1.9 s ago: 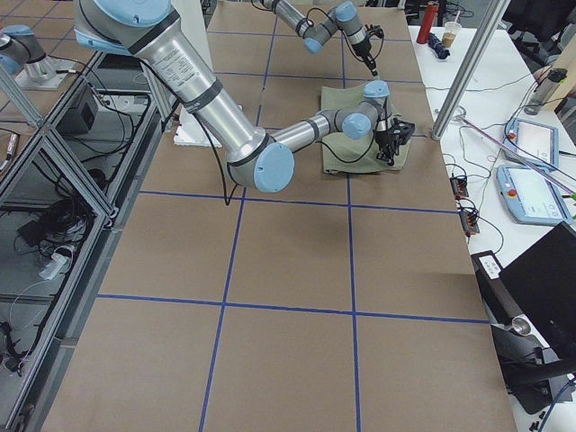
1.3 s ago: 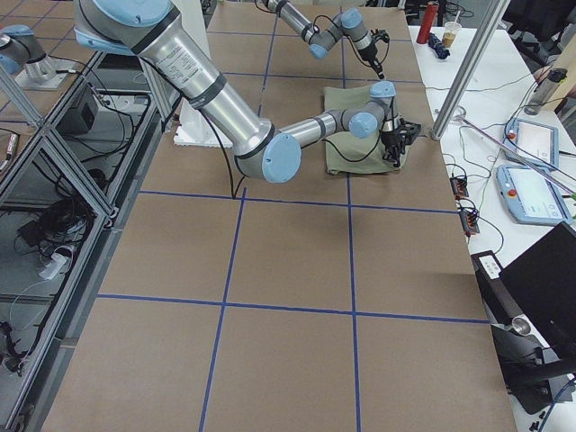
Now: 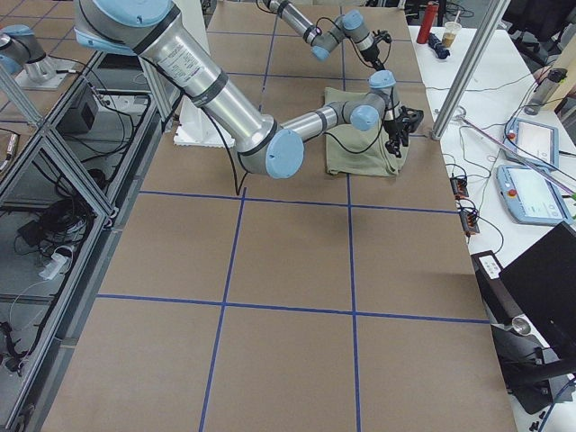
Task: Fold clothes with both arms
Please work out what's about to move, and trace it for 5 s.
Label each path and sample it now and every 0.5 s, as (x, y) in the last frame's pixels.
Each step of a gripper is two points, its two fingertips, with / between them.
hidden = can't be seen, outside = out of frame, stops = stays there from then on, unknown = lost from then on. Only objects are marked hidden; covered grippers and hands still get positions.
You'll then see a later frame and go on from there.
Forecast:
olive green shirt: (364, 132) (364, 132) (364, 132) (364, 132) (364, 132) (364, 132) (363, 132) (348, 137) (323, 146) (312, 150) (310, 152)
robot's left gripper: (382, 78)/(385, 81) (383, 75)/(386, 78) (379, 76)/(382, 79) (379, 76)/(381, 79) (379, 76)/(381, 79) (379, 76)/(381, 79) (379, 76)/(381, 79) (377, 77)/(379, 79) (363, 77)/(365, 78) (349, 82)/(351, 82) (326, 89)/(330, 90)
robot's right gripper: (404, 148)/(398, 159) (374, 149)/(366, 160) (343, 153)/(332, 164) (334, 158)/(324, 168) (337, 164)/(326, 173) (340, 163)/(330, 172) (336, 166)/(335, 168) (318, 157)/(317, 158) (267, 151)/(266, 151) (244, 148)/(238, 152) (271, 131)/(253, 144)

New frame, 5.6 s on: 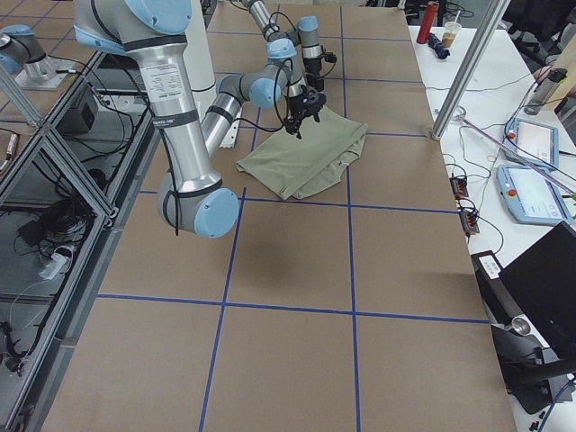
olive green shirt: (307, 153) (307, 153) (310, 149) (321, 137) (337, 129) (345, 127) stops
robot's left gripper: (315, 99)/(319, 101) (311, 103)/(315, 105) (316, 103)/(316, 103) (341, 91)/(341, 91) (381, 90)/(381, 90) (392, 91)/(393, 92) (370, 81)/(373, 83) (364, 77)/(367, 79) stops
robot's right gripper: (316, 123)/(299, 138) (322, 125)/(306, 140) (323, 125)/(306, 140) (322, 126)/(306, 141) (320, 126)/(304, 140) (318, 122)/(303, 137) (308, 120)/(301, 136) (295, 129)/(302, 140) (286, 133)/(296, 141) (283, 135)/(292, 141) (288, 139)/(288, 139)

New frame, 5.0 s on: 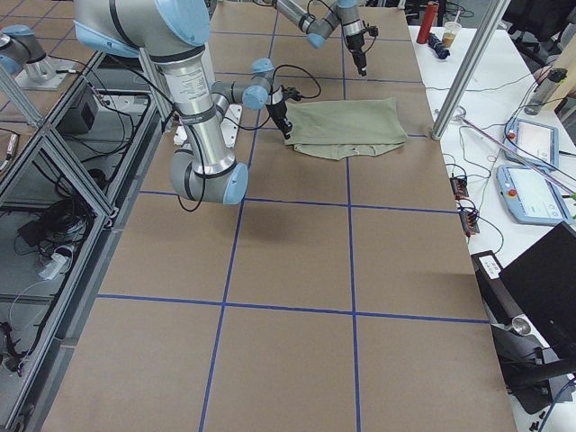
robot's right gripper: (288, 139)/(288, 139) (289, 137)/(289, 138) (284, 157)/(284, 157) (281, 157)/(282, 158) (287, 144)/(288, 153) (297, 139)/(291, 149) (302, 142)/(292, 153) (303, 144)/(291, 156) (301, 146)/(291, 156) (298, 149)/(291, 157) (295, 151)/(294, 152)

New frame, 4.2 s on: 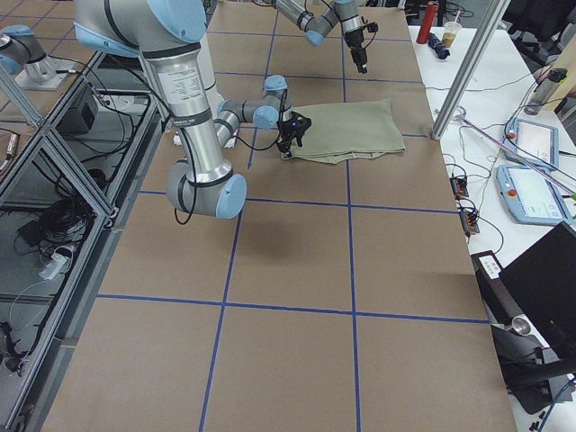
robot's left gripper: (361, 74)/(364, 75) (360, 74)/(364, 75) (360, 74)/(364, 75) (353, 75)/(357, 75) (327, 80)/(332, 79) (306, 87)/(311, 86) (289, 94)/(294, 94) (281, 97)/(287, 98) (274, 101)/(280, 104) (268, 104)/(273, 108) (268, 106)/(272, 109)
robot's right gripper: (300, 147)/(290, 157) (295, 152)/(294, 154) (295, 148)/(294, 149) (292, 141)/(291, 142) (284, 138)/(283, 139) (280, 139)/(279, 140) stops

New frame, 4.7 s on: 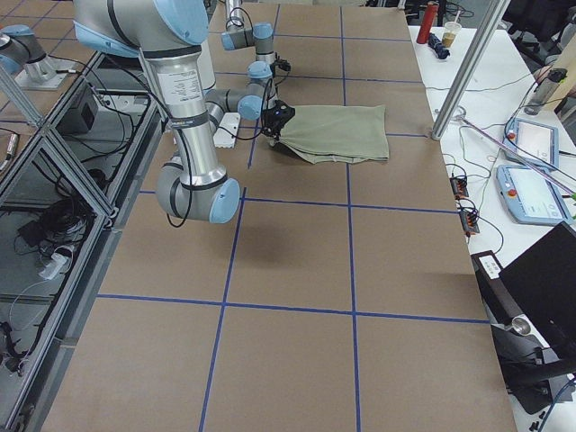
olive green shirt: (333, 132) (333, 132) (333, 132) (333, 132) (327, 131) (320, 129) (332, 132) (336, 132) (340, 133) stops
robot's left gripper: (268, 105)/(273, 108) (268, 106)/(272, 109) (270, 108)/(272, 110) (272, 107)/(272, 107) (268, 95)/(269, 95) (274, 79)/(274, 79) (311, 73)/(311, 73) (334, 82)/(334, 82) (349, 92)/(349, 93) (372, 90)/(375, 92) (373, 84)/(376, 87)
robot's right gripper: (278, 139)/(277, 140) (278, 139)/(277, 140) (278, 139)/(277, 140) (278, 139)/(277, 140) (272, 134)/(271, 135) (275, 117)/(273, 118) (308, 118)/(307, 119) (337, 127)/(335, 128) (354, 136)/(353, 137) (386, 138)/(378, 150) (396, 143)/(388, 160)

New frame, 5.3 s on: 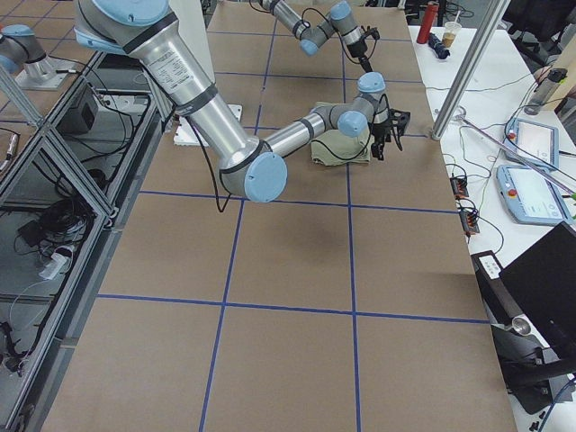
robot's left gripper: (371, 79)/(372, 82) (369, 70)/(370, 73) (367, 69)/(368, 72) (367, 68)/(368, 72) (366, 68)/(367, 71) (363, 62)/(363, 65) (353, 38)/(350, 42) (345, 16)/(341, 21) (337, 2)/(331, 9) outside/(325, 5) outside/(325, 3)
robot's right gripper: (387, 142)/(380, 159) (356, 133)/(353, 140) (346, 142)/(346, 142) (368, 147)/(368, 147) (399, 152)/(399, 152) (405, 179)/(405, 179) (396, 228)/(396, 233) (369, 240)/(370, 265) (319, 253)/(318, 282) (310, 254)/(309, 284) (313, 252)/(313, 282)

